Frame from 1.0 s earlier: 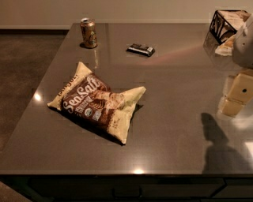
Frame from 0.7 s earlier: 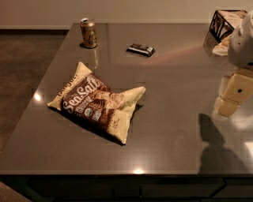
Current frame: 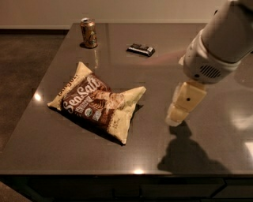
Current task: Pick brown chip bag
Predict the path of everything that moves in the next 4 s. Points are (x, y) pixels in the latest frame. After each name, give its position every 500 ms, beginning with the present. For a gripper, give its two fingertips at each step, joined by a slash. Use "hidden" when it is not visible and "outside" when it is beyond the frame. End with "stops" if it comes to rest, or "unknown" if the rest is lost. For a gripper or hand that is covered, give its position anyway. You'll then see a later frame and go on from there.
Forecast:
brown sea salt chip bag: (98, 103) (98, 103) (98, 103) (98, 103) (98, 103) (98, 102) (98, 97) (105, 88) (113, 73)
robot gripper: (171, 124)/(181, 62) (140, 125)/(155, 67) (117, 127)/(133, 71) (107, 131)/(121, 76) (104, 135)/(117, 80) (110, 130)/(119, 90) (115, 122)/(119, 104) (123, 105)/(125, 99) (132, 85)/(134, 80)

